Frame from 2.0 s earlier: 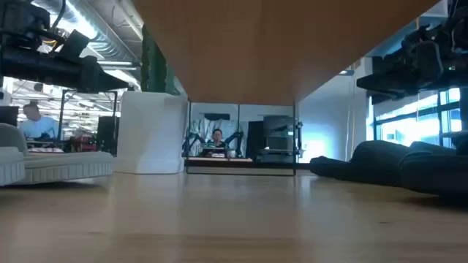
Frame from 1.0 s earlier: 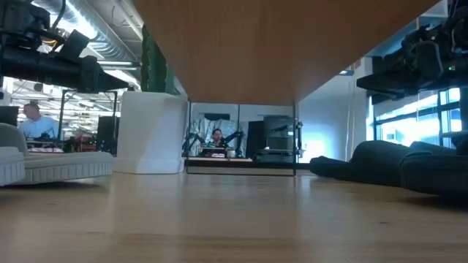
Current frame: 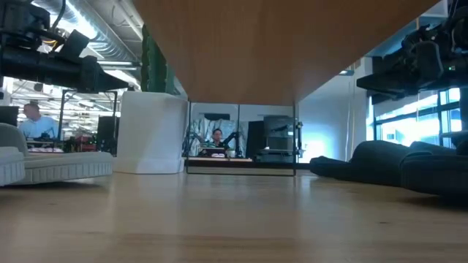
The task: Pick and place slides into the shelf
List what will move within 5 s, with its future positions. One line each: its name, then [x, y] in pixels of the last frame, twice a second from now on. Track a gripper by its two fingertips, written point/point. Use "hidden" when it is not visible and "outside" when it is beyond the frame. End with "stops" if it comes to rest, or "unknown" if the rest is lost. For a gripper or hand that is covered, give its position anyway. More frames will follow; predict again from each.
robot's left gripper: [126, 84]/[126, 84] [126, 84]/[126, 84] [126, 84]/[126, 84] [126, 84]/[126, 84] [126, 84]/[126, 84] [126, 84]/[126, 84] [126, 84]/[126, 84] [126, 84]/[126, 84] [126, 84]/[126, 84] [126, 84]/[126, 84] [126, 68]/[126, 68]
robot's right gripper: [350, 72]/[350, 74] [350, 72]/[350, 74] [350, 72]/[350, 74] [350, 72]/[350, 74] [350, 72]/[350, 74] [350, 71]/[350, 74] [350, 70]/[350, 74] [350, 67]/[350, 70] [350, 65]/[350, 71] [351, 59]/[349, 74] [350, 34]/[348, 45]

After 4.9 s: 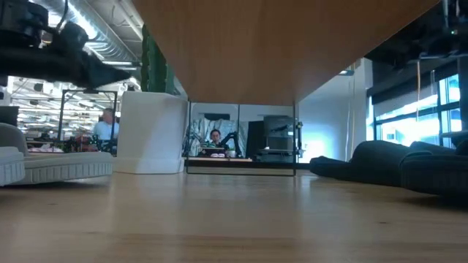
black slide sandal: [434, 162] [434, 162] [434, 162] [434, 162] [434, 162] [434, 162] [434, 162] [434, 162] [433, 163] [427, 149] [418, 129]
black slide sandal: [374, 165] [374, 165] [374, 165] [374, 165] [374, 165] [374, 165] [374, 165] [374, 165] [374, 165] [365, 165] [352, 165]
robot's right gripper: [351, 31]/[349, 43] [344, 35]/[342, 44] [371, 50]/[369, 59] [415, 96]/[404, 100] [466, 98]/[443, 100] [457, 108]/[437, 102] outside/[449, 107] [465, 143]/[442, 126] [459, 151]/[443, 137] [450, 141]/[449, 140] [444, 79]/[444, 79]

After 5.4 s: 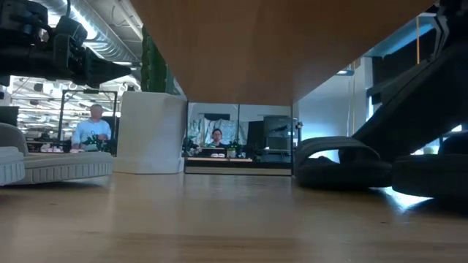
black slide sandal: [411, 114] [410, 113] [402, 104] [351, 64] [329, 67] hidden hidden hidden hidden hidden hidden
robot's right gripper: [427, 57]/[427, 57] [426, 58]/[426, 58] [401, 55]/[401, 55] [350, 11]/[350, 11] [333, 18]/[333, 18] [323, 24]/[323, 24] [288, 8]/[288, 8] outside outside outside [278, 16]/[278, 16]

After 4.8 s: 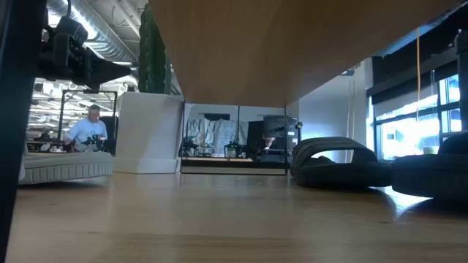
wooden shelf with metal frame: [262, 73] [262, 73] [262, 73] [270, 76] [272, 77] [272, 77] [272, 77] [272, 77] [272, 77] [266, 76] [251, 75]
robot's right gripper: [276, 10]/[276, 10] [273, 24]/[273, 24] [266, 38]/[266, 38] [264, 55]/[264, 55] [265, 63]/[265, 60] [269, 70]/[268, 61] [278, 24]/[279, 15] [289, 6]/[290, 3] [330, 15]/[329, 26] [359, 56]/[356, 69] [335, 35]/[330, 53]

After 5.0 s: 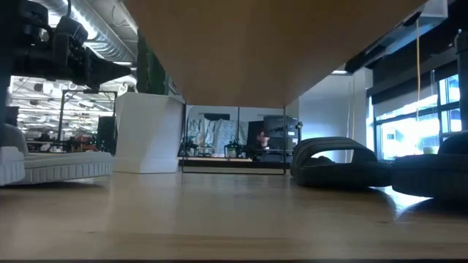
wooden shelf with metal frame: [251, 75] [241, 75] stops
robot's right gripper: [335, 35]/[330, 53] [325, 6]/[319, 26] [331, 17]/[325, 30] [350, 90]/[342, 92] [357, 127]/[346, 122] [364, 136]/[353, 130] [359, 134]/[349, 127] [362, 136]/[345, 125] [357, 136]/[342, 123] [350, 141]/[344, 128] [348, 135]/[348, 134]

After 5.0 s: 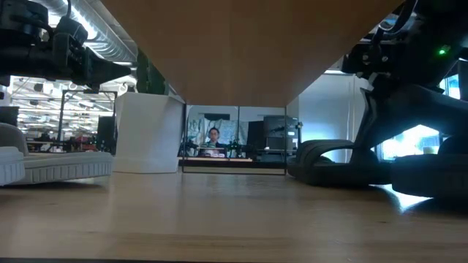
black slide sandal: [341, 164] [376, 147] [388, 126] [398, 110] [401, 114] [403, 118] [404, 125] [402, 143] [401, 148] stops
robot's right gripper: [348, 135]/[348, 134] [385, 104]/[385, 104] [393, 57]/[393, 57] [396, 54]/[396, 54] [402, 65]/[402, 65] [404, 65]/[404, 65] [401, 72]/[401, 72] [403, 88]/[403, 88] [410, 95]/[410, 95] [444, 100]/[428, 98] [430, 41]/[406, 55]

